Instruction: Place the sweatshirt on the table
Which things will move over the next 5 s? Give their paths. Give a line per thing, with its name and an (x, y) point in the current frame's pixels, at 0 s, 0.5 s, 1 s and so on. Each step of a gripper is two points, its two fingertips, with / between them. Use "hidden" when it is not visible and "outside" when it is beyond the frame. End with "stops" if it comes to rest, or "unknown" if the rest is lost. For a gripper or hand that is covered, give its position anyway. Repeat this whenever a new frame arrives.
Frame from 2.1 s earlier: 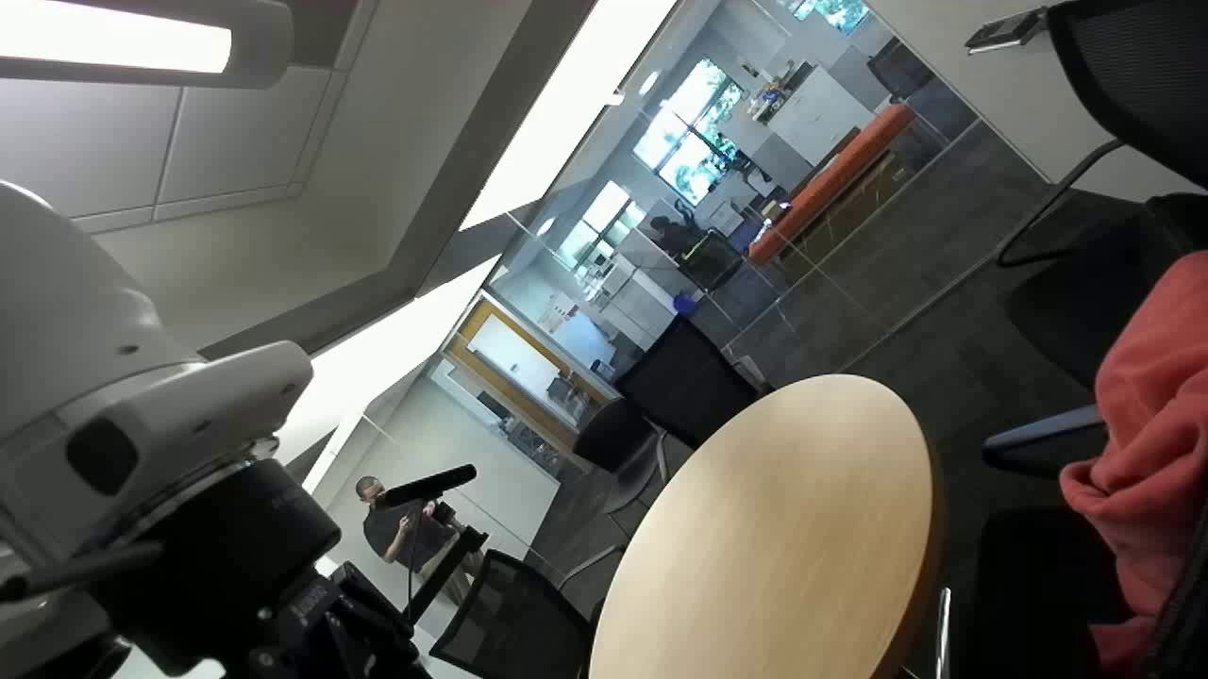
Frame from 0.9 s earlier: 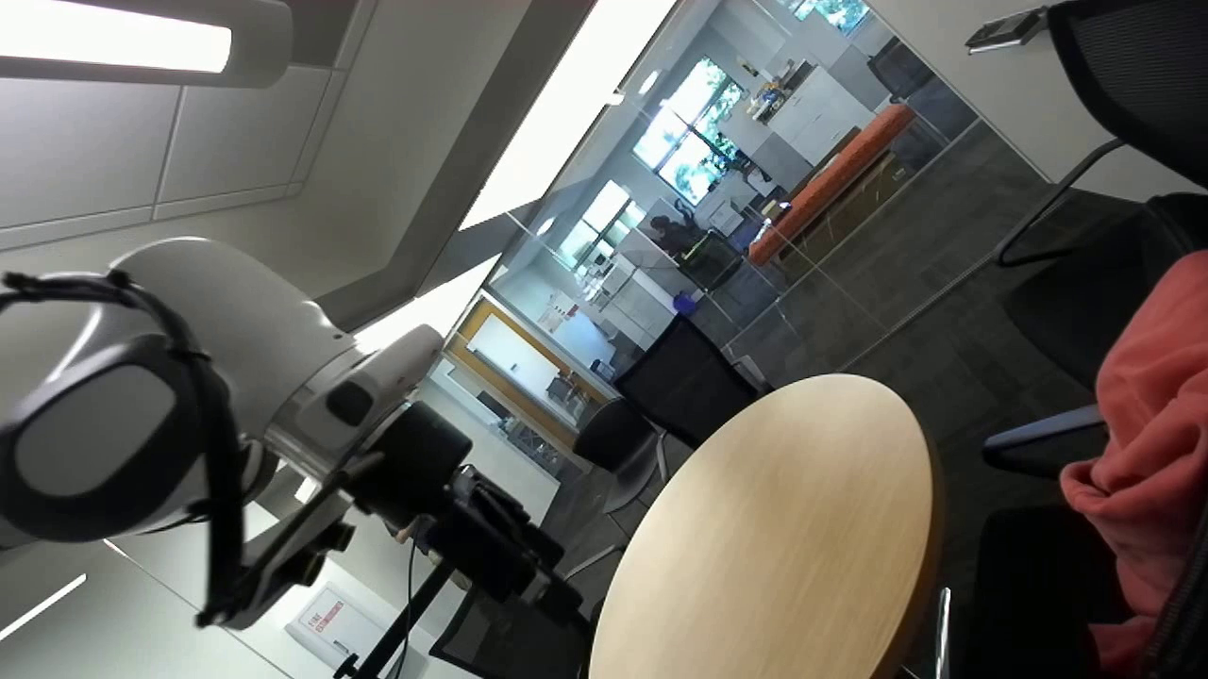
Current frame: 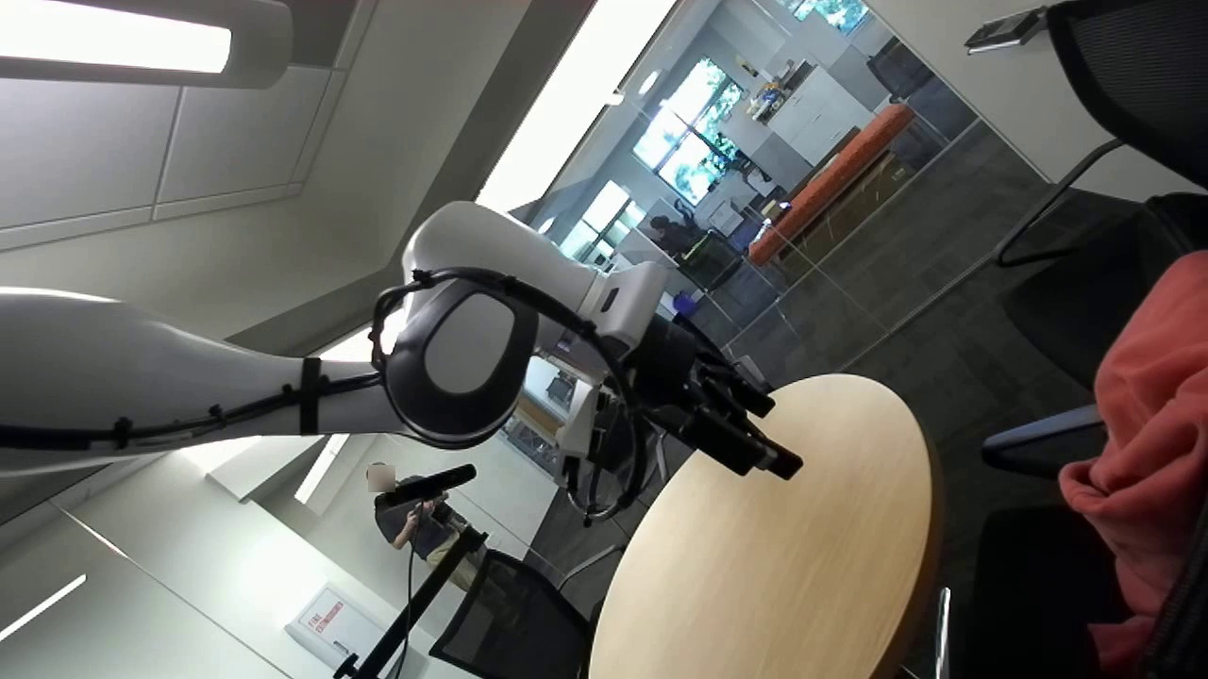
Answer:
red sweatshirt: (1151, 453) (1151, 453) (1151, 453) (1151, 453) (1151, 453) (1151, 453) (1151, 454) (1149, 457) (1138, 448) (1095, 413) (1031, 425)
gripper: (797, 465)/(770, 411) (816, 448)/(788, 391) (926, 432)/(895, 364) (1020, 406)/(986, 334) (1096, 420)/(1069, 341) (1157, 429)/(1127, 345) outside/(1189, 361) (1199, 389)/(1192, 374) (1165, 378)/(1161, 367) (986, 326)/(983, 318) (807, 326)/(805, 320)

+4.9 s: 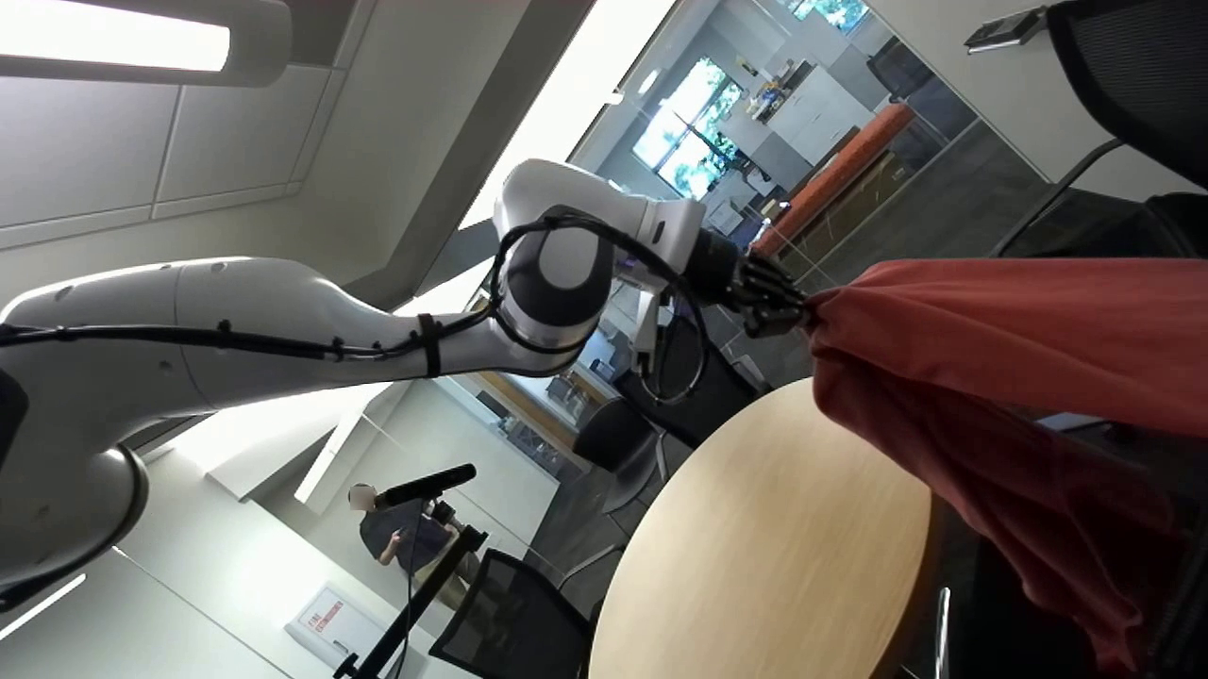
red sweatshirt: (1036, 419) (994, 469) (932, 541) (891, 568) (886, 581) (906, 595) stops
gripper: (829, 321)/(826, 315) (704, 380)/(701, 376) (637, 437)/(634, 434) (599, 459)/(596, 457) (606, 478)/(602, 476) (669, 531)/(665, 529) (724, 572)/(718, 569) (739, 550)/(715, 541) (744, 530)/(703, 527) (800, 513)/(743, 511) (810, 514)/(752, 511)

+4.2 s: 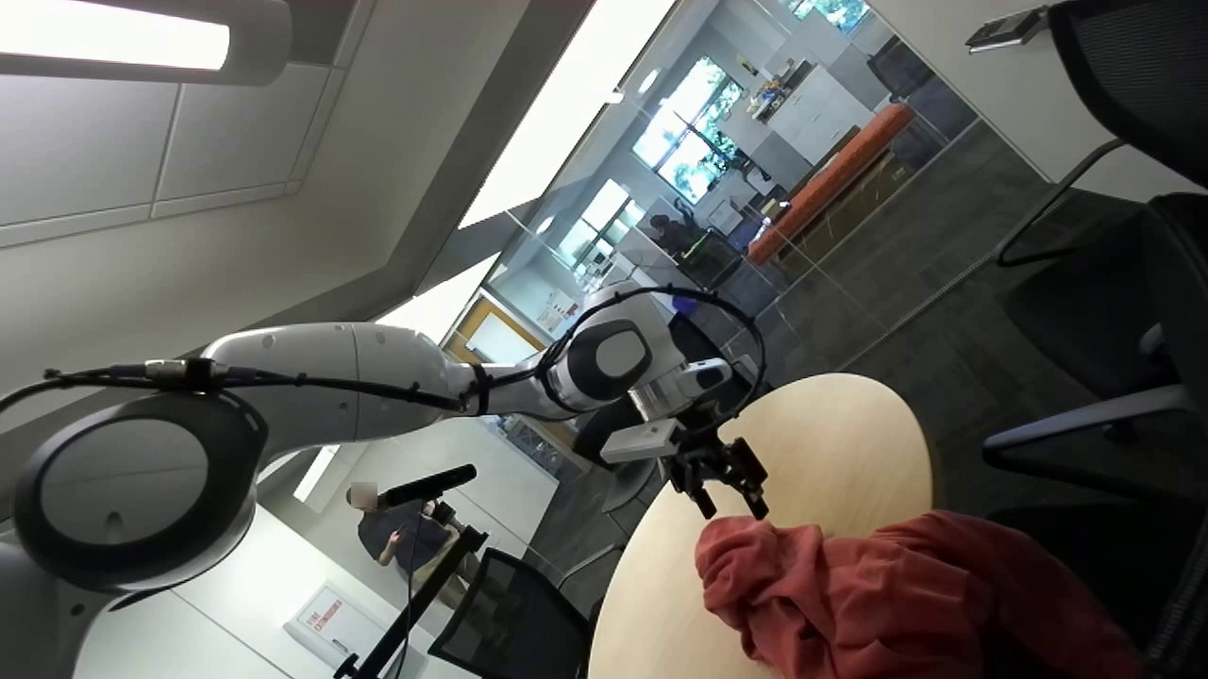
red sweatshirt: (913, 598) (913, 598) (913, 598) (913, 598) (913, 598) (913, 598) (911, 597) (905, 596) (857, 589) (815, 584) (813, 593)
gripper: (761, 516)/(713, 516) (809, 517)/(750, 514) (829, 509)/(771, 501) (889, 520)/(829, 503) (911, 557)/(849, 533) (940, 591)/(877, 562) (919, 580)/(893, 568) (885, 562)/(877, 558) (741, 511)/(734, 510) (671, 528)/(665, 527) (654, 544)/(648, 545)

